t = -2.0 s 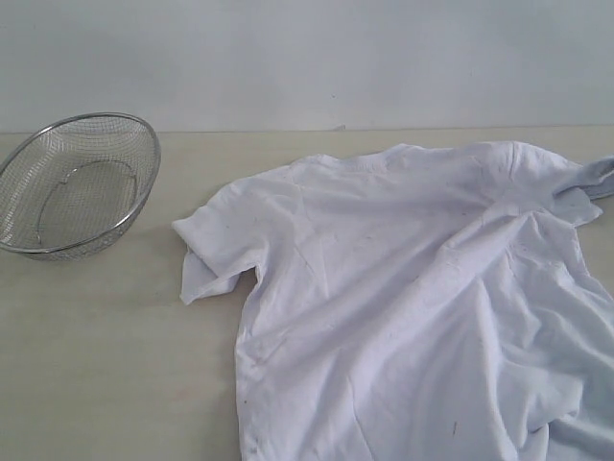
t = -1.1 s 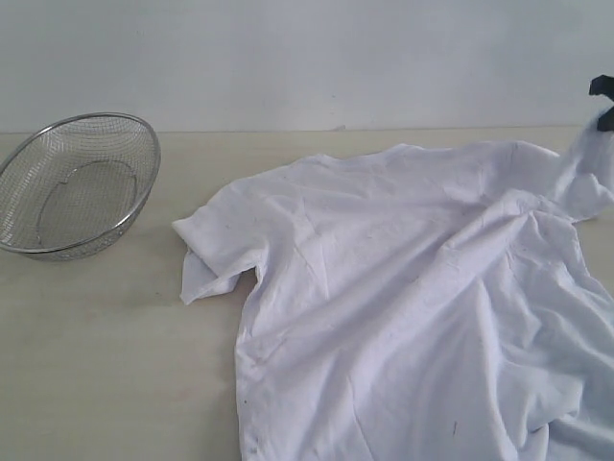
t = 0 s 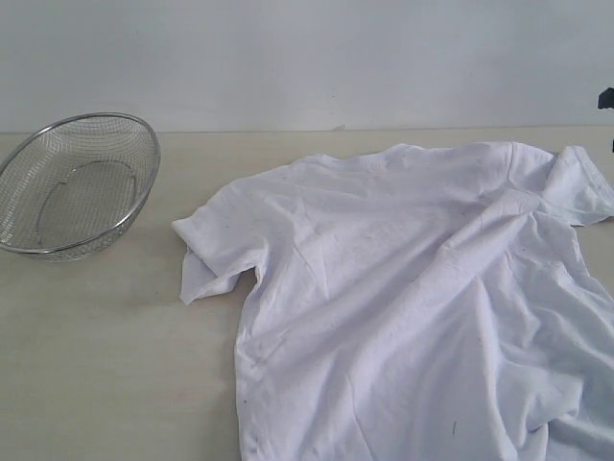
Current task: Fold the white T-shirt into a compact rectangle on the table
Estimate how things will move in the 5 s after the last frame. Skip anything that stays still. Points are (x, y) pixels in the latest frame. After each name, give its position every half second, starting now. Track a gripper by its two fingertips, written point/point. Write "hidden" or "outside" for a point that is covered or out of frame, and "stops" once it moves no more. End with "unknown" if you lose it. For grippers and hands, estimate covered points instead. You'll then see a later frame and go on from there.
robot's left gripper: outside outside outside outside outside outside outside outside outside outside (8, 25)/(10, 24)
robot's right gripper: outside (590, 168)/(590, 168) (575, 117)/(575, 117) (582, 135)/(582, 135) (572, 133)/(572, 133) (571, 166)/(571, 166) (578, 203)/(578, 203) (600, 217)/(600, 217) outside (361, 131)/(361, 131) (254, 142)/(254, 142)

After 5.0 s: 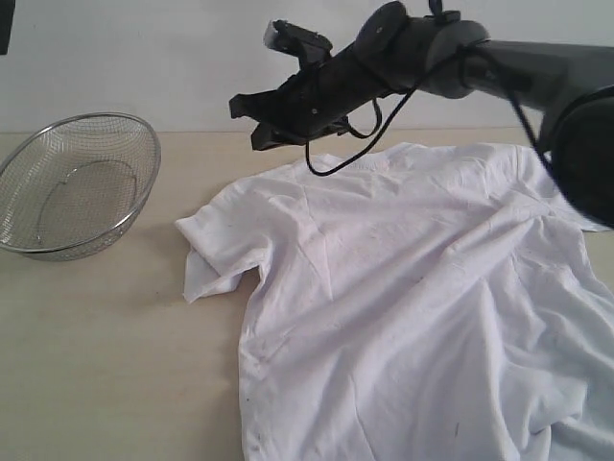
robot's left gripper: (8, 25)/(10, 24) (6, 35)/(8, 35) (6, 36)/(8, 35) (6, 37)/(8, 37) (6, 37)/(8, 37) (60, 121)/(62, 121) (180, 219)/(183, 217) (195, 287)/(230, 253) (205, 278)/(236, 243) (206, 268)/(220, 253) (209, 262)/(217, 253)
robot's right gripper: (254, 142)/(254, 142) (271, 175)/(271, 175) (285, 199)/(285, 199) (308, 182)/(308, 182) (309, 170)/(309, 170) (332, 106)/(332, 106) (379, 84)/(380, 84) (462, 137)/(463, 137) (463, 133)/(463, 133) (463, 125)/(463, 125) (463, 128)/(463, 128)

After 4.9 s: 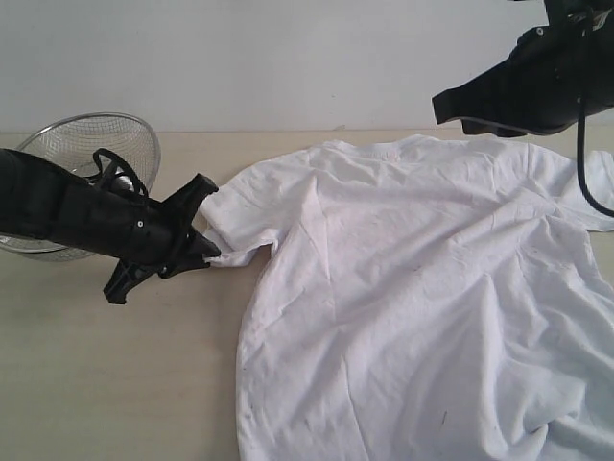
robot's left gripper: (209, 262)/(217, 252) (203, 256)/(206, 253) (169, 216)/(171, 213) (175, 203)/(177, 200) (178, 209)/(203, 172) (146, 186)/(177, 166) (208, 279)/(211, 278) (241, 274)/(245, 274) (273, 142)/(277, 142) (265, 166)/(268, 167) (263, 192)/(266, 193)
robot's right gripper: (463, 125)/(463, 125) (488, 169)/(488, 169) (495, 192)/(495, 192) (494, 195)/(495, 195) (494, 195)/(494, 195) (507, 221)/(507, 221) (612, 401)/(612, 401) (533, 277)/(533, 277) (455, 241)/(455, 241) (462, 278)/(462, 278) (461, 276)/(461, 276)

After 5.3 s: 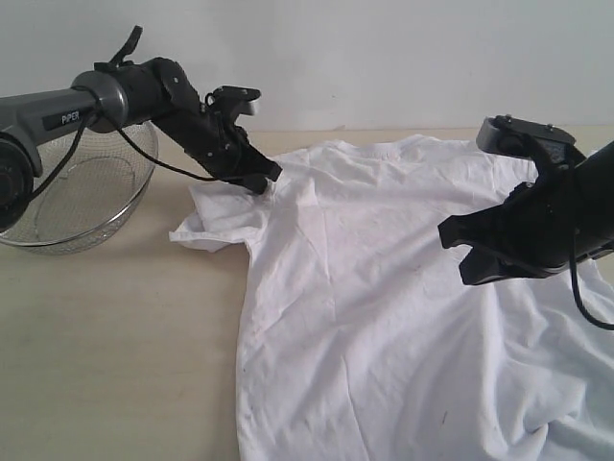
robot's left gripper: (259, 192)/(262, 192) (227, 178)/(230, 179) (245, 170)/(247, 170) (240, 95)/(243, 95) (231, 246)/(234, 246) (252, 436)/(255, 439) (257, 430)/(260, 432) (255, 435)/(258, 438) (252, 442)/(255, 445) (251, 443)/(254, 446) (245, 444)/(248, 447)
robot's right gripper: (461, 276)/(461, 276) (461, 276)/(461, 276) (462, 273)/(462, 273) (480, 273)/(480, 273) (502, 306)/(502, 306) (601, 433)/(601, 433) outside outside outside outside outside

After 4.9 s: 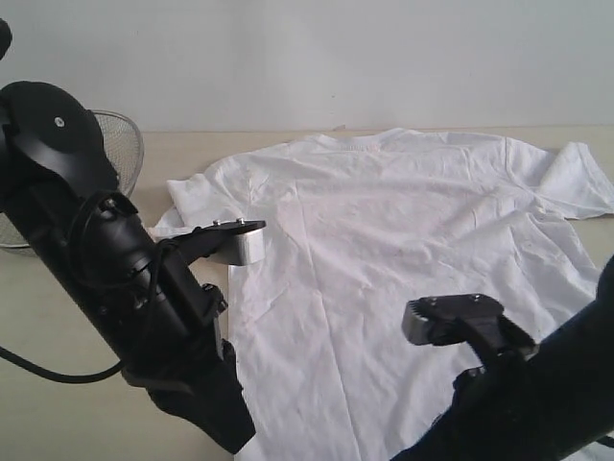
white T-shirt: (413, 293) (413, 293) (413, 293) (412, 293) (412, 293) (411, 294) (410, 295) (406, 297) stops
robot's left gripper: (245, 444)/(248, 447) (245, 445)/(248, 448) (239, 452)/(242, 454) (237, 399)/(240, 401) (208, 337)/(211, 339) (202, 339)/(205, 341) (199, 339)/(202, 341) (196, 319)/(199, 322) (185, 296)/(188, 298) stops
robot's right gripper: outside outside outside outside outside outside outside outside outside (268, 347)/(269, 347) (504, 109)/(529, 130)

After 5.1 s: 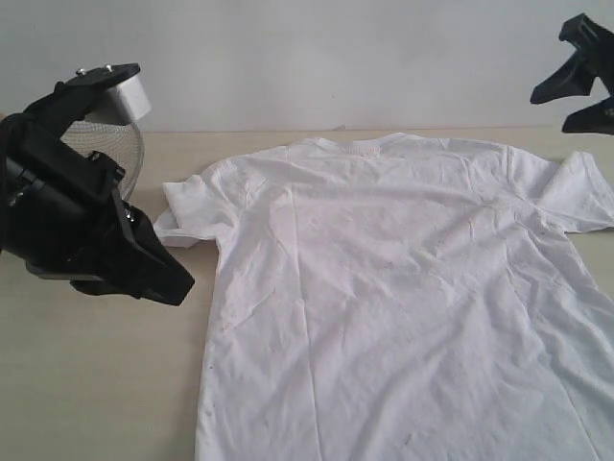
robot's left gripper: (184, 292)/(187, 294) (184, 292)/(187, 294) (190, 268)/(194, 270) (200, 213)/(203, 214) (200, 204)/(204, 205) stops
robot's right gripper: (526, 97)/(556, 125) (554, 153)/(581, 183) (603, 182)/outside (601, 190)/outside (601, 190)/outside (592, 200)/outside (599, 202)/outside (607, 203)/outside (603, 197)/outside (603, 213)/(609, 223) (588, 207)/(589, 208)

